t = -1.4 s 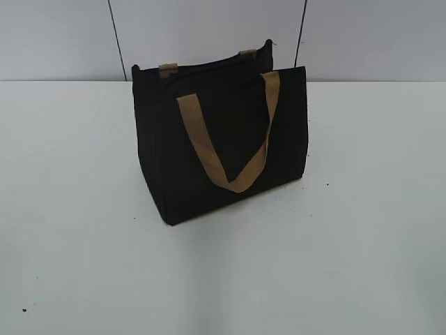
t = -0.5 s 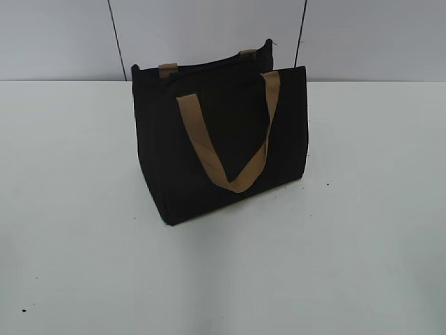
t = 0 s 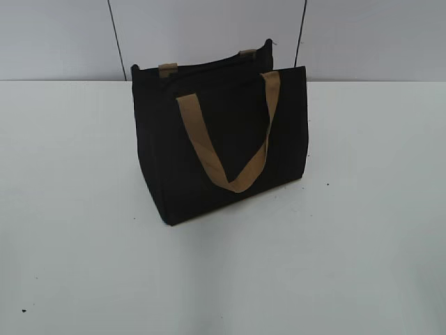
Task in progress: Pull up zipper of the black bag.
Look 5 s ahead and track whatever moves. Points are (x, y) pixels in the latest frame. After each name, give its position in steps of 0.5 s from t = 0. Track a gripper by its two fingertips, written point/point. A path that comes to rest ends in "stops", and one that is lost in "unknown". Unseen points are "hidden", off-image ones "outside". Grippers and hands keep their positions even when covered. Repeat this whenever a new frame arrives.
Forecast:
metal zipper pull: hidden hidden hidden hidden hidden hidden hidden (145, 106) (132, 91) (129, 82) (132, 77)
robot's left gripper: outside outside (34, 134)/(61, 146) (104, 154)/(119, 168) (141, 151)/(154, 165) (153, 156)/(164, 169) (161, 157)/(162, 159) (157, 146)/(157, 146) (136, 127)/(137, 128) (139, 118)/(139, 118) (139, 112)/(139, 113)
robot's right gripper: outside outside outside outside outside outside outside outside outside (254, 64)/(271, 57) (128, 53)/(150, 56)

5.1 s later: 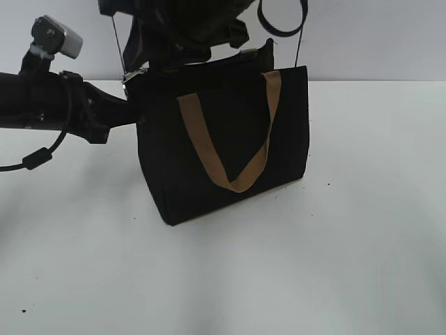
metal zipper pull: (132, 76) (132, 77) (131, 78) (137, 77) (150, 76) (164, 74) (188, 68) (249, 56) (264, 60) (262, 65) (262, 66)
robot's left gripper: (139, 112)/(140, 112) (139, 112)/(140, 112) (140, 112)/(140, 112) (140, 112)/(140, 112) (137, 113)/(138, 113) (127, 122)/(128, 123) (116, 125)/(117, 125) (105, 126)/(106, 127) (107, 126)/(107, 127) (88, 116)/(116, 126) outside/(10, 117)
robot's right gripper: (125, 66)/(147, 70) (122, 81)/(142, 84) (113, 97)/(133, 97) (112, 96)/(132, 97) (129, 99)/(129, 99) (154, 90)/(154, 90) (201, 66)/(201, 66) (259, 56)/(259, 56) (288, 54)/(290, 54) (295, 44)/(327, 36) outside

